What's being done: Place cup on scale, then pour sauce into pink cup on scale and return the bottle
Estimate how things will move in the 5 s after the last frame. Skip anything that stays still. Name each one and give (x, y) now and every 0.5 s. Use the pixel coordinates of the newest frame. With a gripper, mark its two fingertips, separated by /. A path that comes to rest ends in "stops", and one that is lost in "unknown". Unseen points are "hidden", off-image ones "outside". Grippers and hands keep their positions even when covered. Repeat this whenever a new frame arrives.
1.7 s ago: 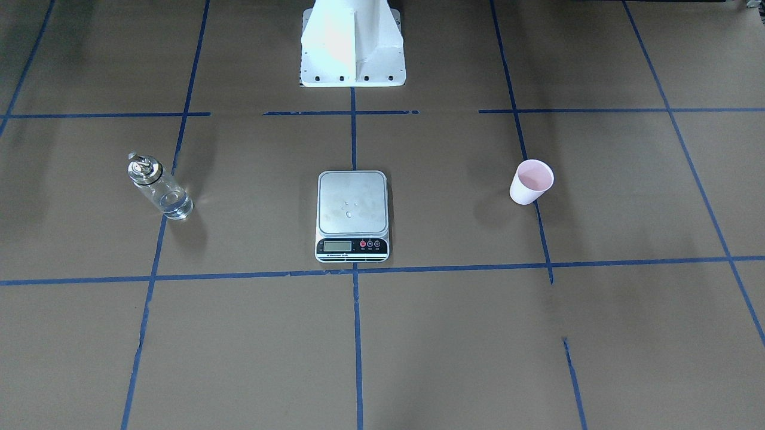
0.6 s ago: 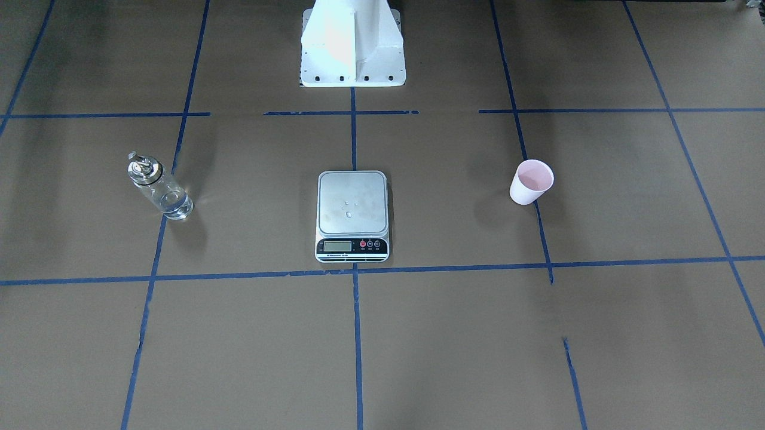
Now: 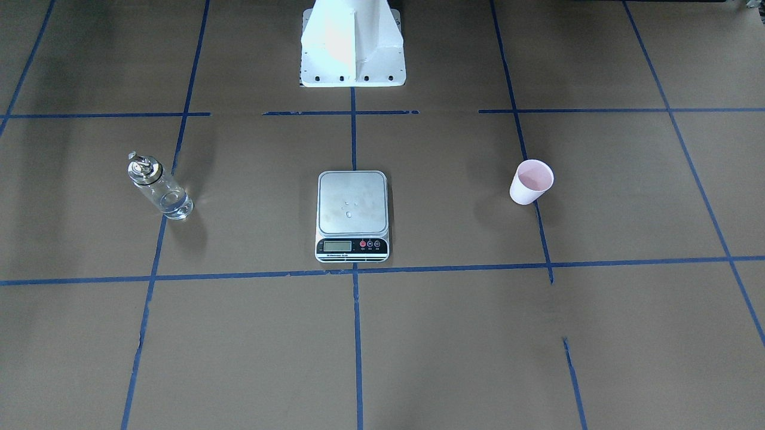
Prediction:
pink cup: (531, 182) (531, 182) (531, 182) (531, 182) (531, 182) (531, 182) (531, 182) (527, 180) (507, 172) (488, 164) (430, 179)
robot's left gripper: outside outside outside/(723, 170) (685, 172)/(639, 164) (605, 168)/(585, 166) (572, 167)/(553, 165) (561, 180)/(543, 178) (555, 180)/(542, 179) (548, 175)/(547, 175) (514, 161)/(513, 161) (449, 173)/(448, 173)

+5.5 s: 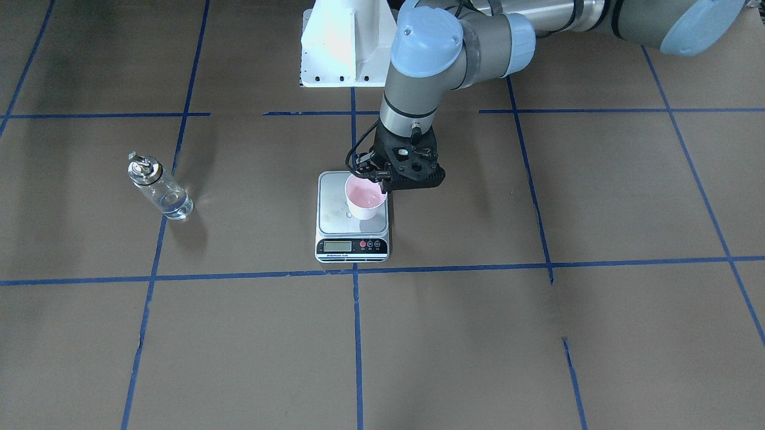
robot's left gripper: (386, 190)/(385, 190) (377, 193)/(377, 193) (375, 191)/(374, 191) (373, 189)/(372, 189) (382, 186)/(363, 187) (425, 180)/(379, 173) (569, 193)/(514, 180) outside/(742, 192) outside outside outside
robot's right gripper: outside outside outside outside outside outside outside (97, 137)/(50, 150) (154, 99)/(109, 109) (172, 105)/(125, 110) (177, 117)/(134, 124)

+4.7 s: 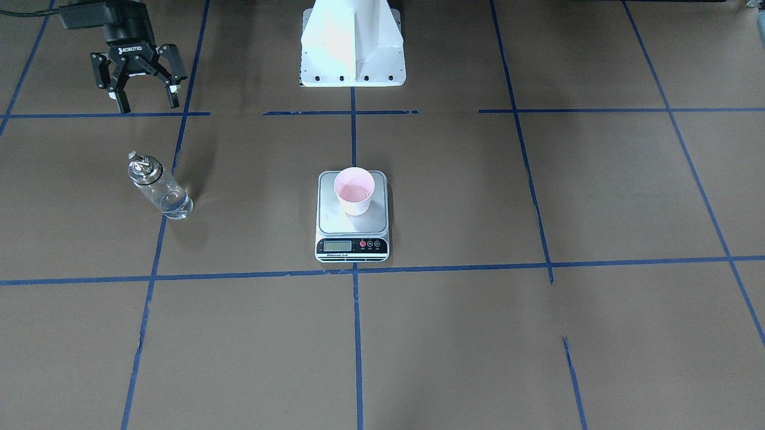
robot's right gripper: (175, 109)/(129, 114) (176, 120)/(132, 127) (182, 138)/(139, 144) (181, 153)/(138, 156) (188, 167)/(144, 170) (182, 180)/(138, 181) (192, 196)/(147, 196) (190, 202)/(145, 202) (188, 205)/(146, 204) (186, 207)/(155, 207) (191, 200)/(159, 201)

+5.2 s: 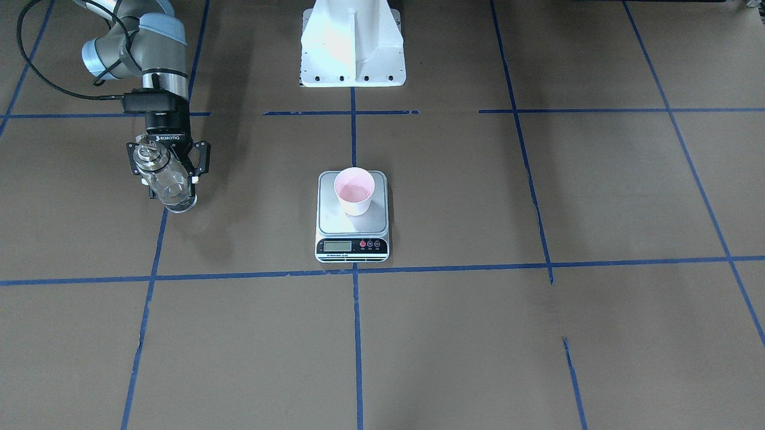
clear glass bottle with metal spout: (165, 176) (174, 173) (196, 172) (227, 173) (242, 174) (252, 176) (254, 176) (258, 176) (266, 177) stops
robot's right gripper: (191, 198)/(158, 199) (198, 195)/(162, 196) (210, 199)/(174, 199) (240, 198)/(206, 194) (248, 199)/(217, 191) (254, 199)/(227, 188) (247, 199)/(224, 187) (249, 196)/(230, 182) (255, 197)/(239, 182) (253, 200)/(240, 184) (243, 204)/(233, 187)

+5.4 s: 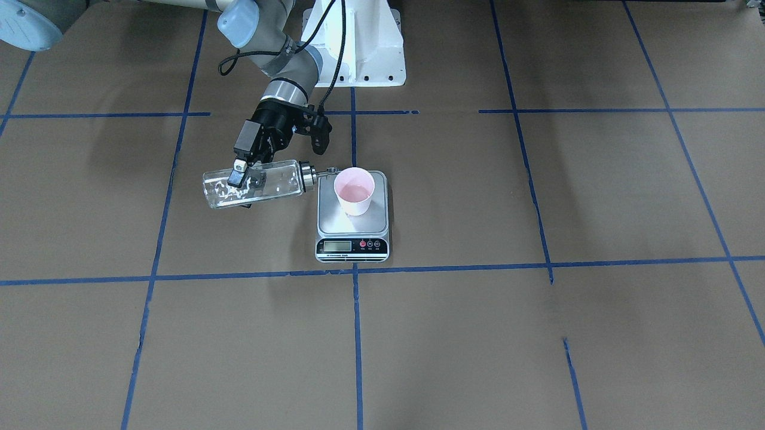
clear glass bottle with metal spout: (262, 184) (261, 186) (261, 188) (261, 188) (259, 188) (258, 190) (257, 190) (258, 189) (263, 185) (276, 175) (289, 167)
robot's right gripper: (245, 204)/(238, 186) (244, 208)/(237, 189) (244, 208)/(238, 188) (244, 209)/(238, 188) (243, 210)/(238, 188) (242, 211)/(236, 189) (240, 212)/(234, 190) (240, 212)/(234, 190) (246, 210)/(238, 187) (267, 201)/(251, 180) (290, 194)/(264, 182)

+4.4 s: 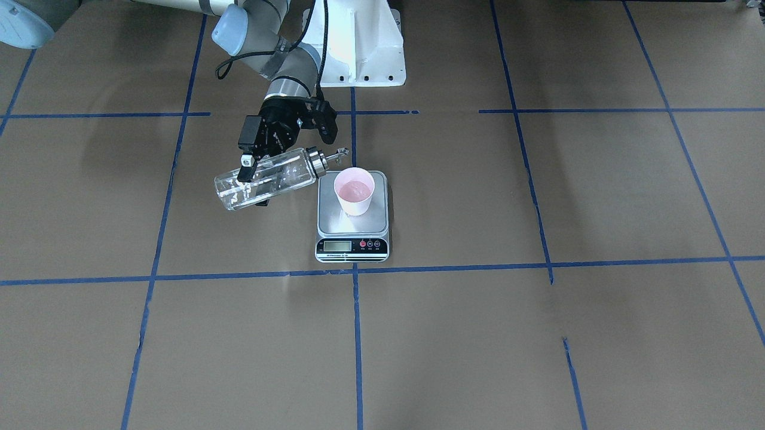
clear glass bottle with metal spout: (274, 177) (286, 168) (274, 161) (243, 155) (212, 149) (187, 153) (170, 169) (157, 182) stops
robot's right gripper: (262, 203)/(248, 181) (285, 195)/(262, 181) (291, 177)/(259, 173) (274, 165)/(239, 168) (250, 156)/(216, 165) (209, 182)/(177, 188) (188, 197)/(156, 201) (183, 202)/(151, 206) stops

